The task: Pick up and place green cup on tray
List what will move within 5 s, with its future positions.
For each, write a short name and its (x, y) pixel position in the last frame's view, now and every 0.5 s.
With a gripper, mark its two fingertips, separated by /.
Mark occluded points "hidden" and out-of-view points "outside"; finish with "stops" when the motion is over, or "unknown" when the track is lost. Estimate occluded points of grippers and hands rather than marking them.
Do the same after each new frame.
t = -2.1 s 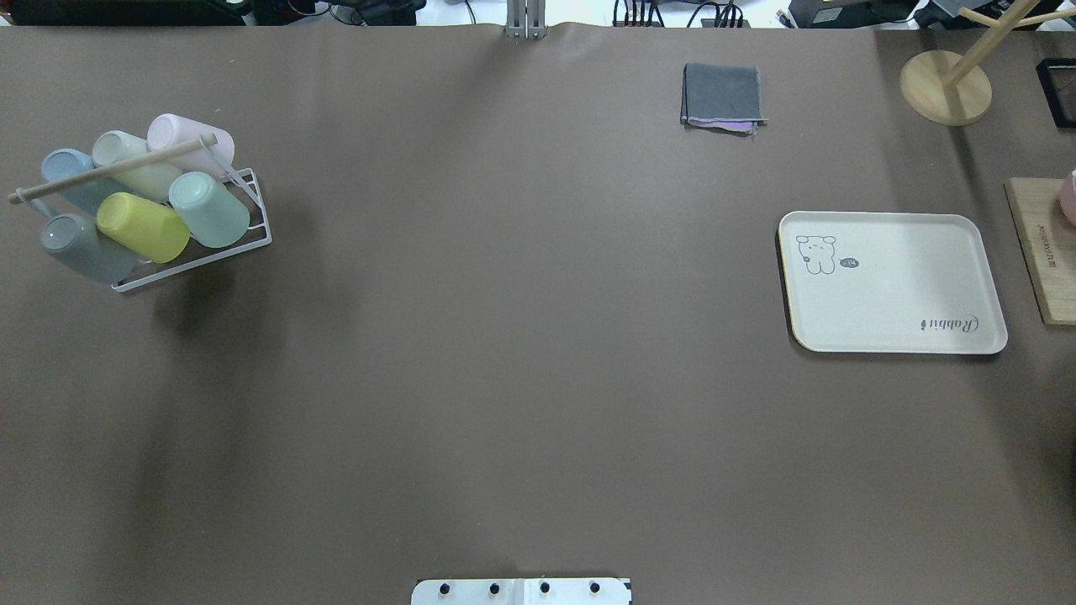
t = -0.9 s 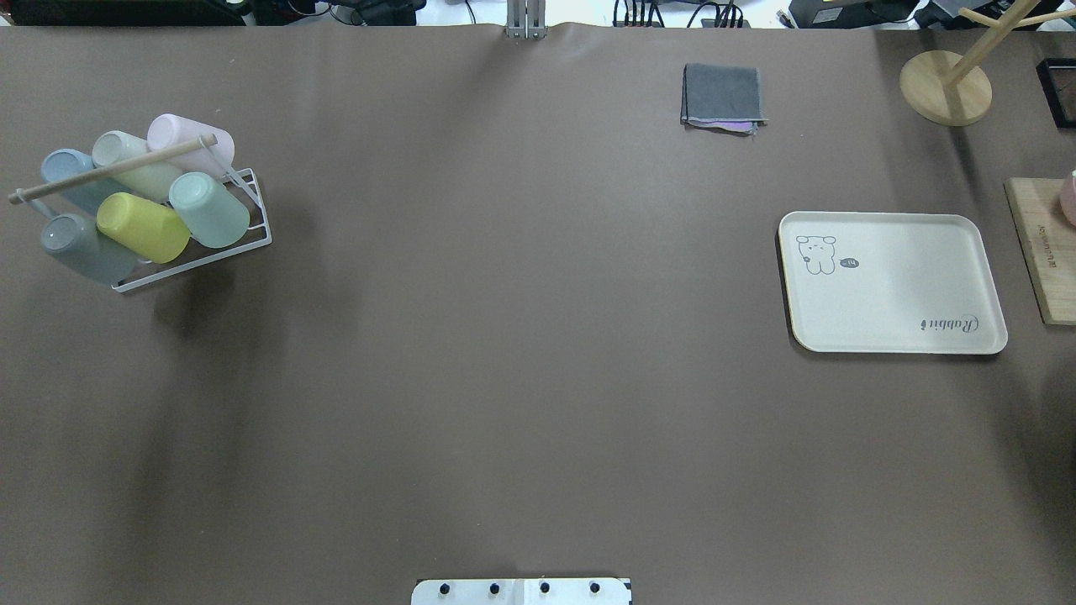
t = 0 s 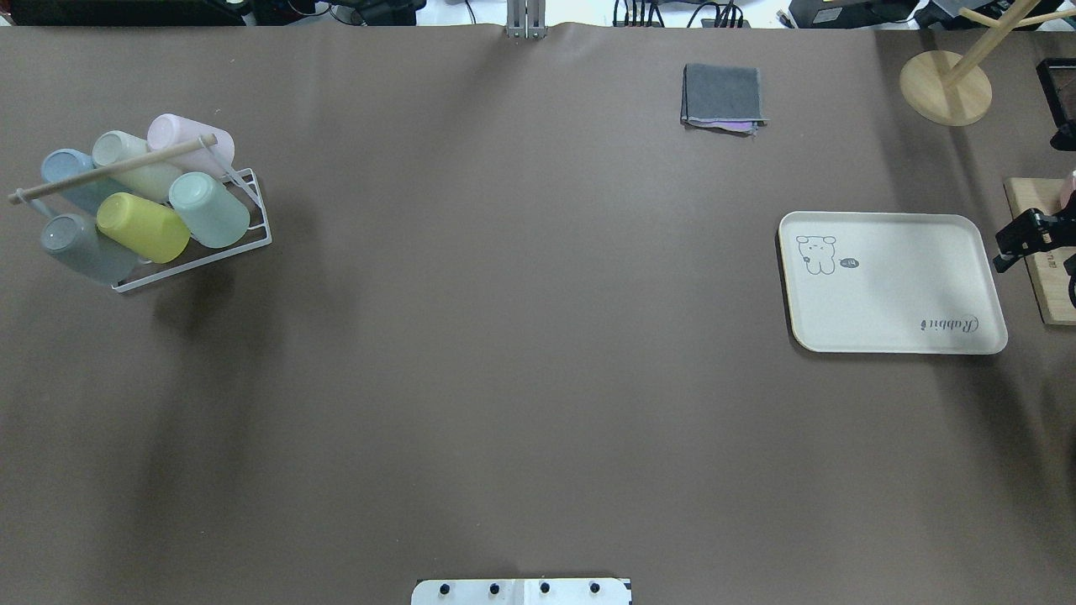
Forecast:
white rabbit tray: (891, 282) (891, 282) (891, 282) (893, 282) (896, 282) (898, 282) (894, 280) (892, 264) (858, 249) (802, 239) (685, 253)
robot's left gripper: outside outside outside/(16, 185) (138, 168)/(192, 225) (219, 194)/(228, 274) (264, 217)/(236, 284) (248, 213)/(197, 262) (249, 219)/(192, 258) (256, 211)/(197, 246) (253, 212)/(194, 244) (246, 214)/(187, 246)
robot's right gripper: (999, 270)/(1064, 272) (985, 277)/(1041, 277) (990, 288)/(1034, 288) (985, 299)/(1024, 299) (990, 302)/(1011, 302) (994, 301)/(1003, 301) (994, 297)/(997, 296) (997, 282)/(999, 282) (996, 258)/(999, 258) (923, 257)/(925, 257) (791, 268)/(794, 268)

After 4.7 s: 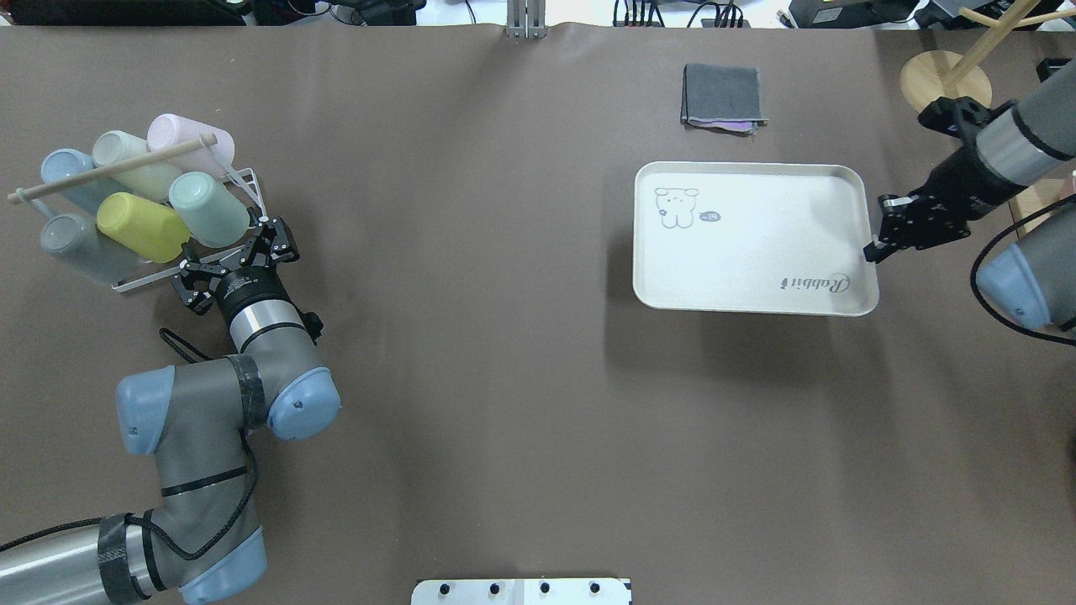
white rabbit tray: (755, 239) (639, 266) (558, 308) (517, 311) (493, 315) stops
green cup: (209, 208) (208, 208) (205, 207) (204, 207) (203, 207) (203, 206) (200, 202) (184, 171) (207, 151) (238, 132) (319, 156)
robot's left gripper: (249, 214)/(190, 246) (243, 212)/(184, 244) (234, 200)/(174, 232) (226, 193)/(166, 224) (228, 194)/(168, 225) (230, 193)/(172, 223) (222, 189)/(177, 211) (210, 158)/(162, 181) (181, 109)/(129, 136) (222, 83)/(191, 122) (338, 127)/(342, 175)
robot's right gripper: (863, 259)/(866, 259) (753, 278)/(756, 278) (670, 314)/(673, 314) (621, 331)/(624, 331) (600, 330)/(604, 330) (589, 318)/(626, 322) (666, 266)/(721, 266) (815, 232)/(868, 218) (967, 228)/(1033, 226) (1071, 259)/outside outside

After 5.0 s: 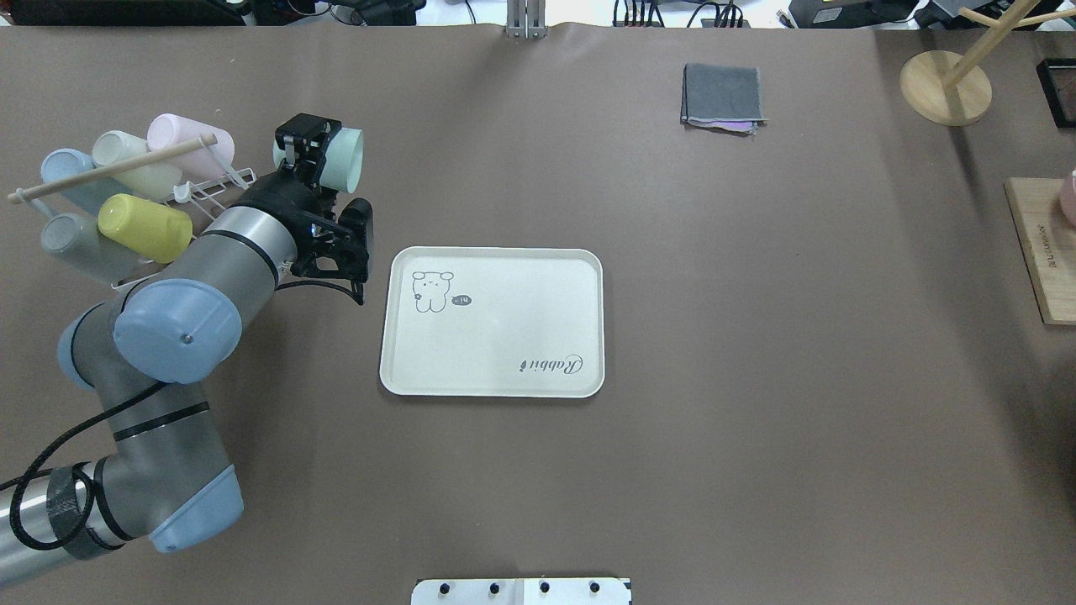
green cup: (319, 156) (428, 229) (471, 282) (490, 291) (498, 292) (504, 300) (506, 303) (508, 306) (512, 308) (520, 307) (526, 304)
robot's left gripper: (338, 127)/(342, 175) (431, 205)/(453, 251) (470, 255)/(493, 300) (490, 271)/(513, 312) (497, 274)/(522, 311) (501, 282)/(526, 318) (504, 288)/(528, 324) (506, 291)/(530, 327) (505, 289)/(531, 328) (502, 287)/(531, 333) (507, 274)/(541, 325)

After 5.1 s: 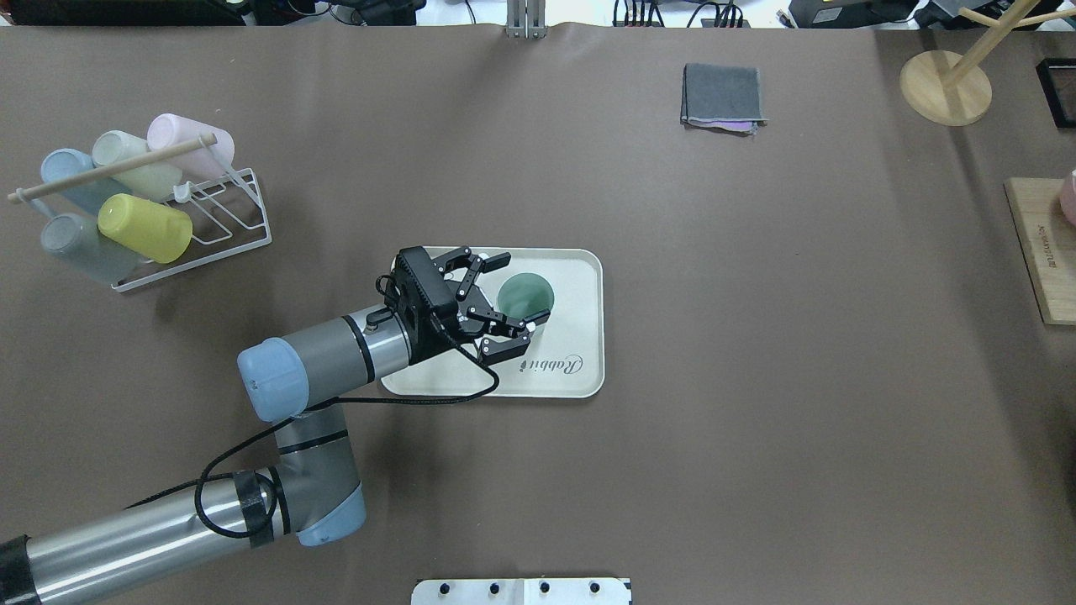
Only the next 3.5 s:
robot's left gripper: (511, 260)/(547, 312) (486, 153)/(532, 202) (376, 22)/(432, 68) outside outside outside outside outside

